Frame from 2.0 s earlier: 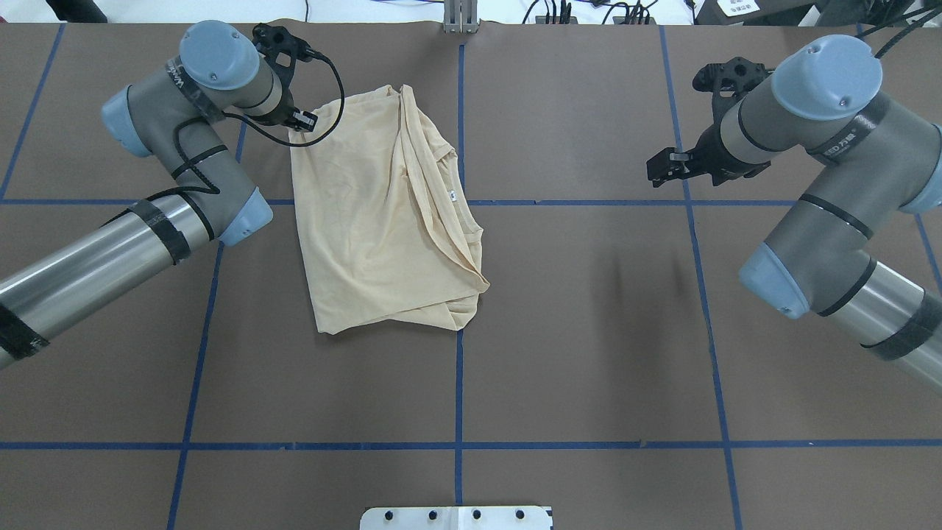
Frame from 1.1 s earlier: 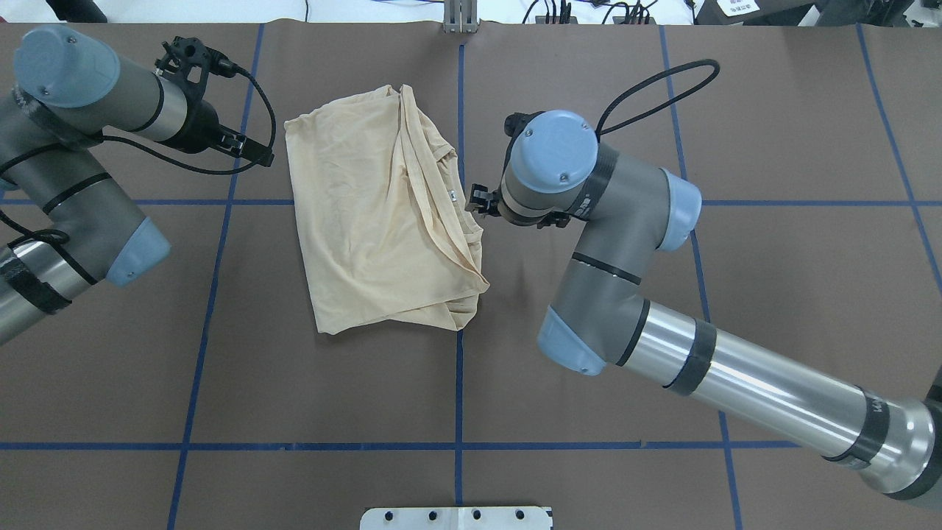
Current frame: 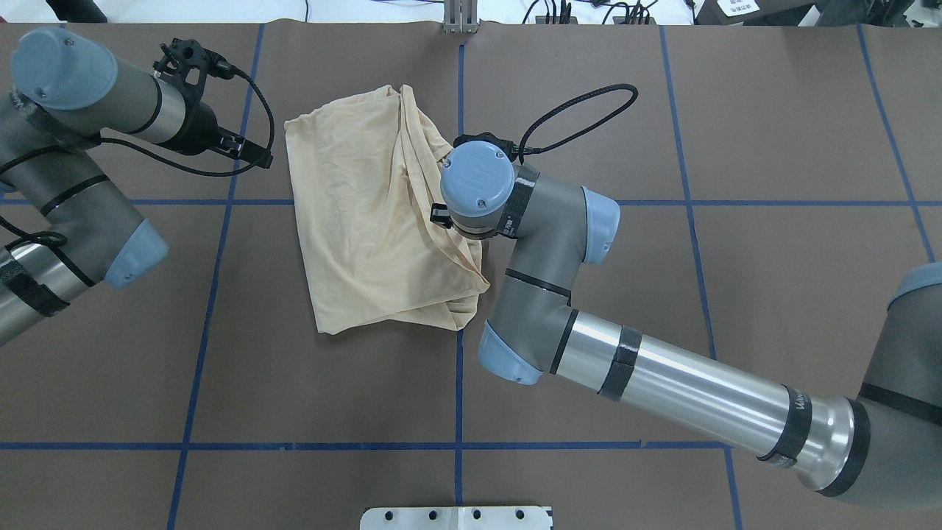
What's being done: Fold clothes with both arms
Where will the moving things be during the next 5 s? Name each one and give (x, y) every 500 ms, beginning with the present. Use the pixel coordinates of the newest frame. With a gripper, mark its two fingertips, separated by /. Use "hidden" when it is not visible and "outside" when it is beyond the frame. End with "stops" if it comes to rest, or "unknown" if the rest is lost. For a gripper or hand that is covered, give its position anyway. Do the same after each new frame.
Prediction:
cream shirt: (381, 216) (381, 216) (381, 216) (395, 225) (418, 240) (443, 262) stops
robot's right gripper: (464, 229)/(490, 233) (464, 237)/(483, 239) (470, 238)/(481, 240) (476, 240)/(477, 240) (512, 272)/(513, 272) (537, 311)/(538, 311) (503, 297)/(544, 299) (480, 287)/(515, 285) (492, 290)/(511, 287) (486, 289)/(504, 286) (481, 287)/(496, 285)

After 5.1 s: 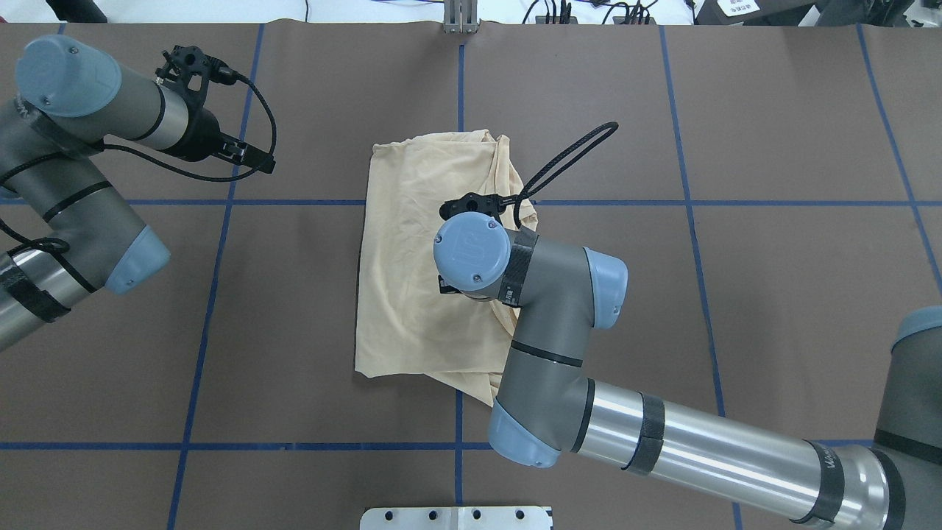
robot's left gripper: (227, 149)/(272, 167) (227, 150)/(272, 167) (229, 152)/(274, 169) (232, 155)/(277, 171) (267, 187)/(314, 196) (334, 304)/(385, 305) (344, 344)/(393, 345) (351, 350)/(390, 351) (354, 355)/(391, 357) (362, 359)/(394, 360) (378, 360)/(380, 360)
robot's right gripper: (481, 287)/(496, 285) (495, 288)/(495, 288) (533, 290)/(533, 290) (542, 290)/(564, 287) (526, 278)/(581, 274) (555, 289)/(612, 286) (558, 291)/(615, 288) (557, 291)/(614, 289) stops

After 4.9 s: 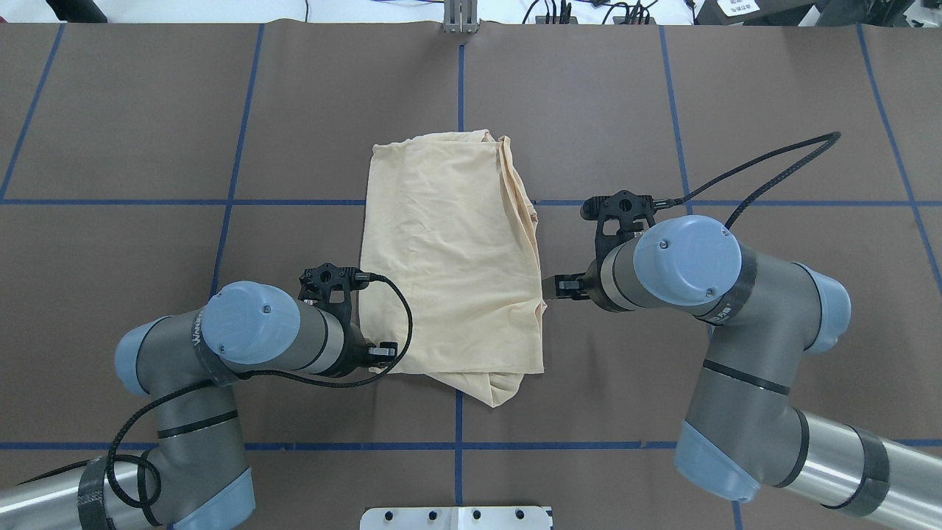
cream shirt: (449, 265) (449, 265) (449, 265) (449, 265) (449, 265) (449, 265) (449, 265) (449, 265) (449, 265) (451, 296) (446, 314)
robot's left gripper: (379, 360)/(380, 360) (378, 360)/(379, 360) (377, 359)/(378, 359) (377, 358)/(378, 358) (377, 358)/(378, 358) (377, 358)/(379, 358) (378, 357)/(380, 357) (378, 357)/(380, 357) (379, 358)/(381, 357) (390, 380)/(392, 380) (384, 452)/(385, 452)
robot's right gripper: (556, 293)/(613, 291) (529, 313)/(585, 327) (497, 330)/(540, 359) (500, 344)/(538, 377) (499, 354)/(533, 385) (498, 359)/(528, 387) (492, 365)/(518, 388) (501, 375)/(505, 379) (501, 371)/(503, 373) (503, 384)/(505, 386) (517, 442)/(520, 444)

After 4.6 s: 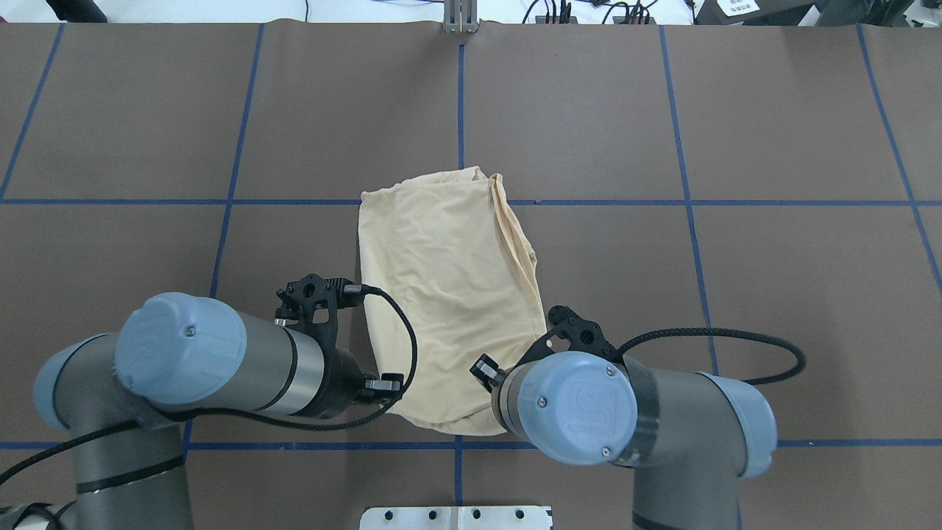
cream shirt: (452, 302) (445, 316) (439, 331) (433, 331) (429, 321) (425, 311) (421, 300) (418, 291) (416, 287) stops
robot's left gripper: (391, 395)/(393, 395) (382, 454)/(384, 454) (366, 406)/(368, 406) (356, 352)/(358, 352) (352, 304)/(354, 303) (347, 275)/(349, 275) (351, 250)/(352, 250) (348, 229)/(350, 229) (345, 210)/(351, 210) (312, 190)/(363, 193) (252, 199)/(305, 210)
robot's right gripper: (503, 396)/(506, 398) (519, 442)/(522, 444) (504, 372)/(507, 374) (480, 301)/(483, 303) (465, 274)/(468, 276) (465, 262)/(468, 263) (462, 257)/(465, 259) (464, 249)/(467, 251) (470, 238)/(485, 247) (474, 203)/(522, 231) (548, 179)/(604, 198)

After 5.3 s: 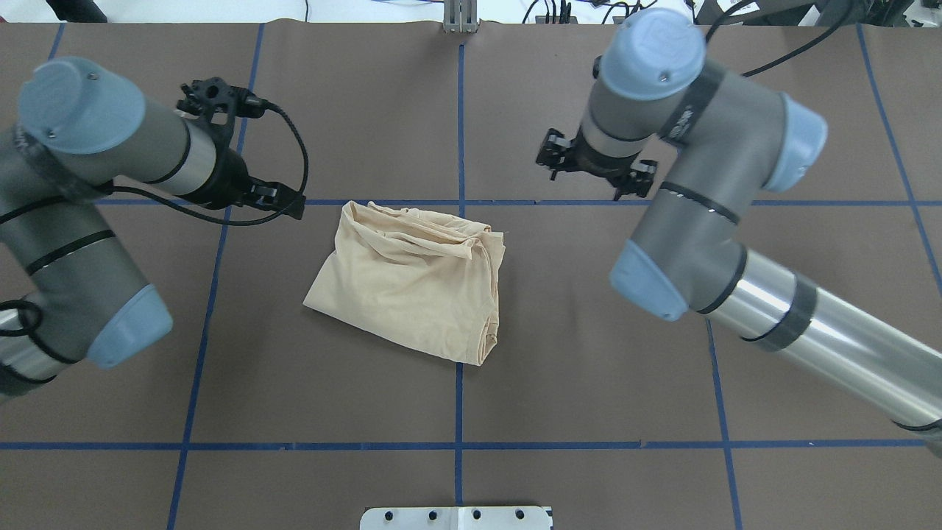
robot's left gripper: (192, 198)/(248, 217) (13, 152)/(73, 188) outside outside outside outside outside stops
robot's right gripper: (625, 162)/(687, 172) (788, 150)/(855, 144) outside outside outside outside outside outside outside stops

